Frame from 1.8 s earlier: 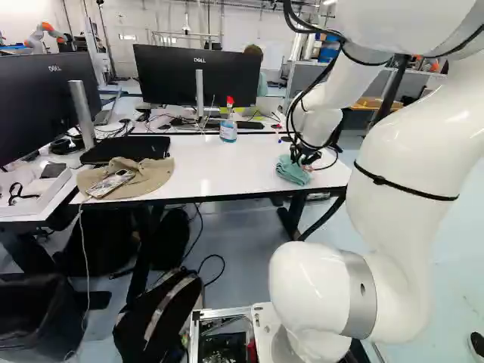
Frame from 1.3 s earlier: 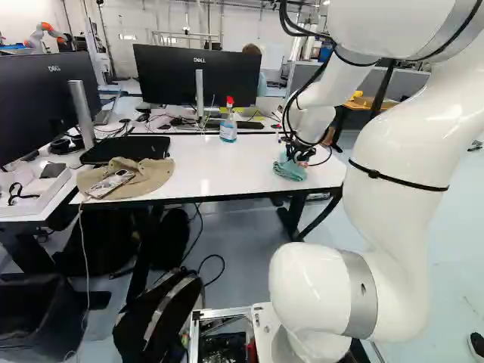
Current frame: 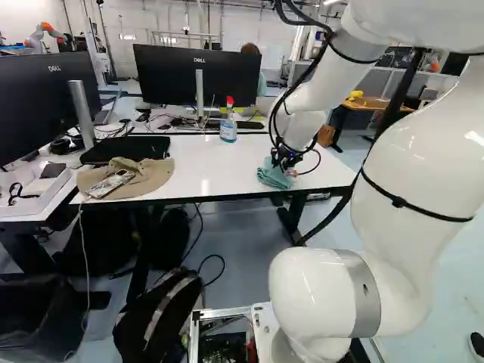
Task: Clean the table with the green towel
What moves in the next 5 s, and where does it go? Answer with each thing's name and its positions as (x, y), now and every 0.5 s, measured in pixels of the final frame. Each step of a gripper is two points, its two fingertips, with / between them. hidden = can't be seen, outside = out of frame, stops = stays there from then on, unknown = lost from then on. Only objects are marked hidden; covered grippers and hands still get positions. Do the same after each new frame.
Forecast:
green towel: (275, 174) (282, 174) (290, 175) (296, 175) (292, 173) (283, 172) (272, 172) (269, 169) (270, 165) (270, 160) (271, 155)
robot's right gripper: (275, 169)/(279, 170) (284, 173)/(288, 175) (295, 173)/(299, 174) (298, 172)/(302, 173) (294, 166)/(299, 168) (284, 165)/(288, 166) (273, 165)/(277, 166) (267, 165)/(271, 166) (268, 160)/(272, 161) (272, 154)/(276, 155) (272, 148)/(276, 149)

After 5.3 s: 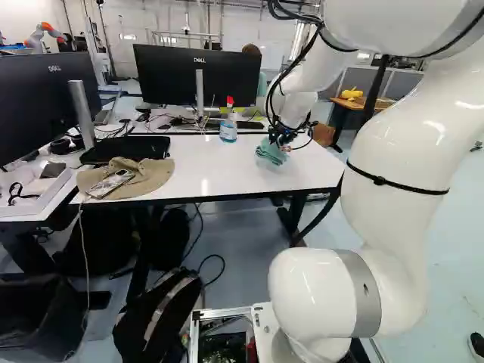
green towel: (271, 151) (271, 154) (270, 155) (270, 157) (270, 159) (274, 157) (280, 157) (278, 161) (272, 165) (275, 165) (280, 163)
robot's right gripper: (272, 145)/(276, 146) (272, 147)/(276, 148) (271, 154)/(274, 155) (271, 155)/(274, 155) (270, 158)/(274, 159) (274, 157)/(277, 158) (282, 157)/(286, 158) (278, 160)/(282, 161) (270, 163)/(274, 164) (275, 165)/(279, 166) (283, 162)/(287, 163)

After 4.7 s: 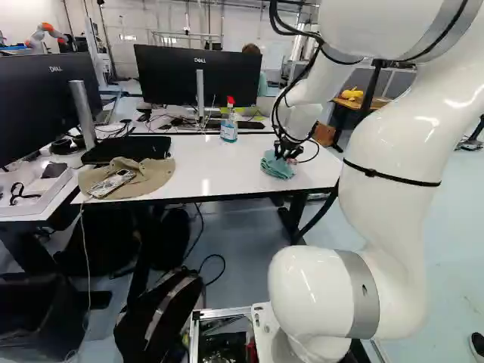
green towel: (278, 165) (281, 162) (277, 159) (272, 161) (271, 164) (272, 163) (268, 162) (261, 162) (257, 163) (258, 166) (258, 167)
robot's right gripper: (278, 164)/(282, 165) (283, 161)/(287, 162) (276, 156)/(280, 157) (270, 159)/(273, 160) (271, 164)/(275, 165) (272, 159)/(276, 160) (272, 153)/(276, 154) (262, 153)/(266, 154) (256, 157)/(260, 158) (258, 161)/(262, 162) (258, 161)/(262, 162)

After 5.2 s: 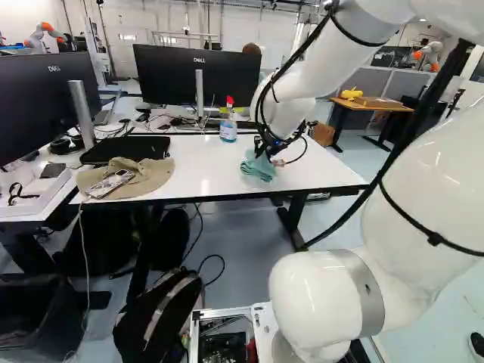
green towel: (258, 166) (248, 160) (237, 161) (226, 163) (225, 168) (225, 174) stops
robot's right gripper: (258, 158)/(262, 159) (247, 153)/(252, 154) (235, 153)/(240, 154) (223, 154)/(228, 154) (216, 154)/(231, 154) (209, 151)/(241, 152) (218, 144)/(250, 147) (231, 144)/(262, 147) (243, 143)/(274, 148) (250, 143)/(282, 149) (251, 145)/(282, 150)

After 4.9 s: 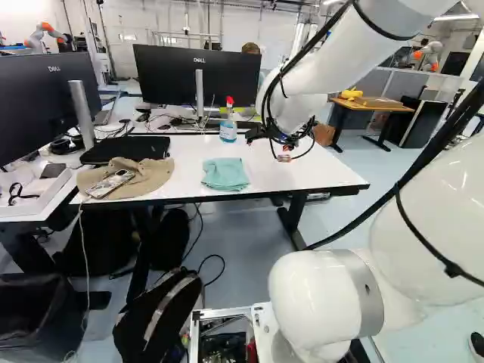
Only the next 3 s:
robot's right gripper: (251, 144)/(282, 150) (251, 147)/(282, 152) (251, 152)/(282, 155) (251, 157)/(282, 159) (250, 162)/(282, 162) (249, 165)/(281, 164) (248, 166)/(281, 165)

